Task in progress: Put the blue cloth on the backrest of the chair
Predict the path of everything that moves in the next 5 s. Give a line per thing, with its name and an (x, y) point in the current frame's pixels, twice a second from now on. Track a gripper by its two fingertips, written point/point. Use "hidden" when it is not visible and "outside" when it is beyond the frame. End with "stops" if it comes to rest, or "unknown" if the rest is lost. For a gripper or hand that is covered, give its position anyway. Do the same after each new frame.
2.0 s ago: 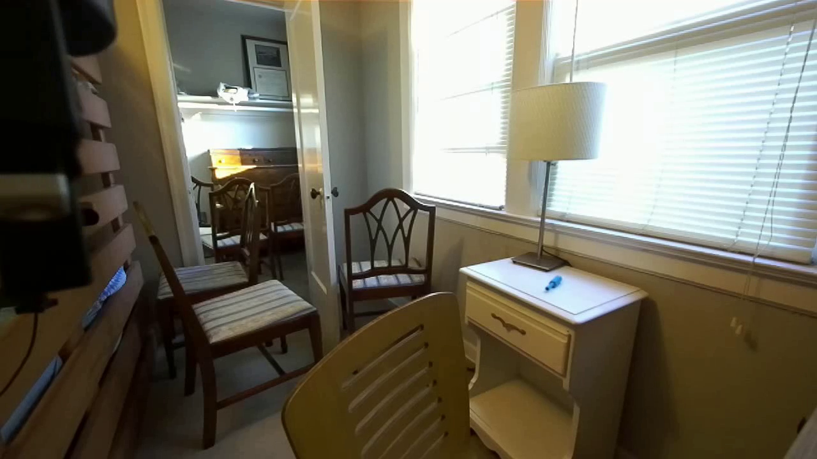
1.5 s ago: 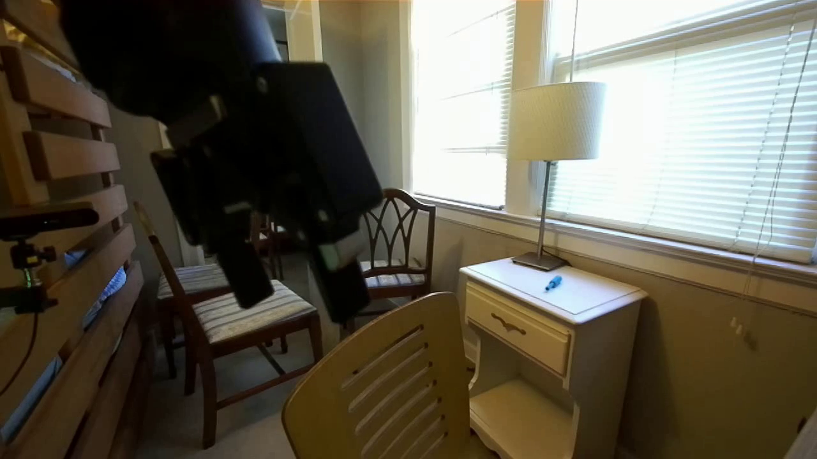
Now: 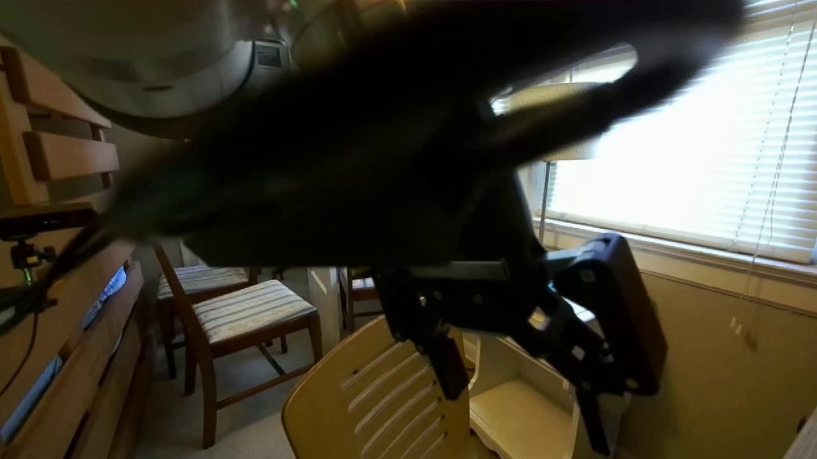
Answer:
blue cloth: hidden hidden hidden hidden hidden hidden hidden (689, 449) (645, 446) (579, 442) (513, 437)
gripper: (600, 437)/(463, 393) outside/(527, 410) outside outside outside outside outside outside (517, 422)/(516, 422) (488, 370)/(487, 369) (479, 349)/(478, 349)

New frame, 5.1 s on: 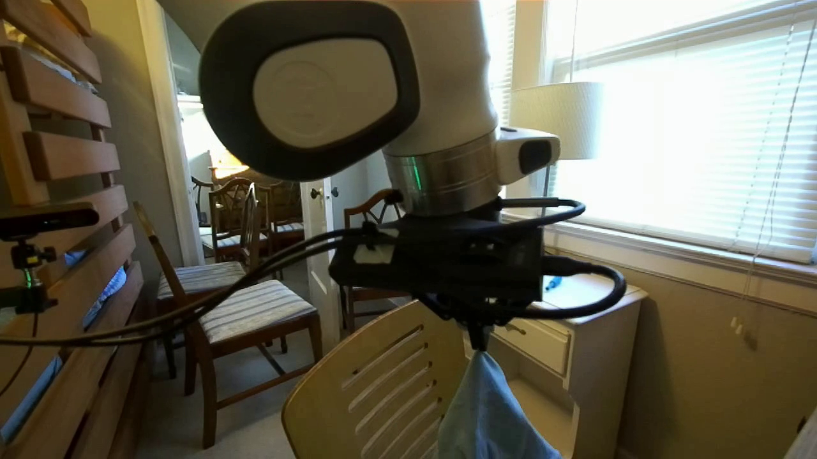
blue cloth: (495, 436) (507, 436) (498, 427) (458, 405) (423, 383) (405, 364) (392, 359) (381, 364) (374, 380) (374, 368) (371, 337)
gripper: (481, 346)/(480, 346) (513, 356)/(512, 356) (509, 325)/(508, 325) (447, 284)/(446, 284) (413, 247)/(413, 247) (371, 226)/(371, 227) (335, 217)/(334, 217) (316, 229)/(315, 229) (308, 274)/(308, 274) (327, 244)/(327, 244) (333, 180)/(333, 180)

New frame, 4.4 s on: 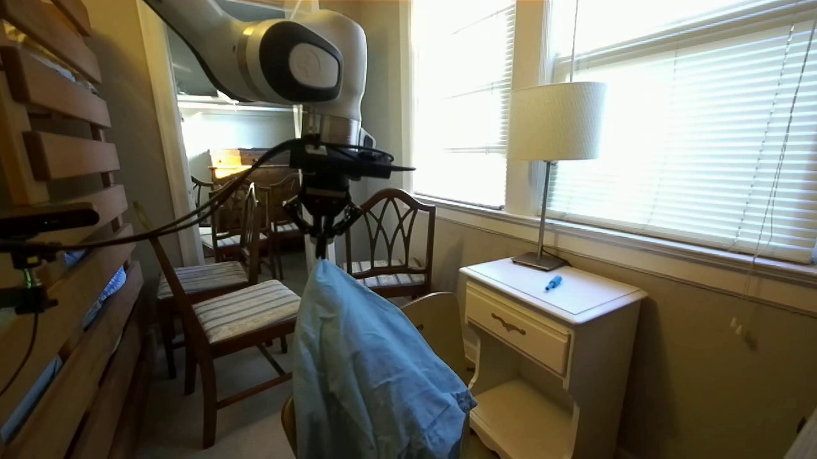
blue cloth: (374, 375) (372, 339) (371, 338) (368, 354) (366, 374) (365, 379) (363, 347) (365, 324) (369, 343) (363, 344) (375, 371)
gripper: (323, 257)/(322, 257) (334, 189)/(334, 189) (326, 179)/(326, 179) (318, 221)/(318, 221) (309, 267)/(308, 267) (308, 273)/(307, 273) (327, 194)/(327, 194) (322, 168)/(322, 168) (316, 207)/(315, 207) (295, 219)/(295, 219) (290, 252)/(279, 252)

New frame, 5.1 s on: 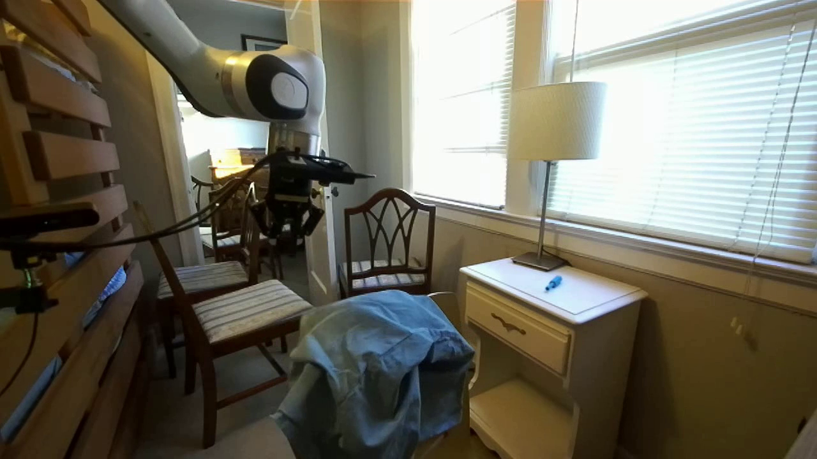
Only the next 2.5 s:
gripper: (293, 257)/(279, 257) (318, 257)/(280, 260) (379, 198)/(330, 205) (406, 198)/(348, 204) (438, 216)/(377, 220) (441, 241)/(391, 236)

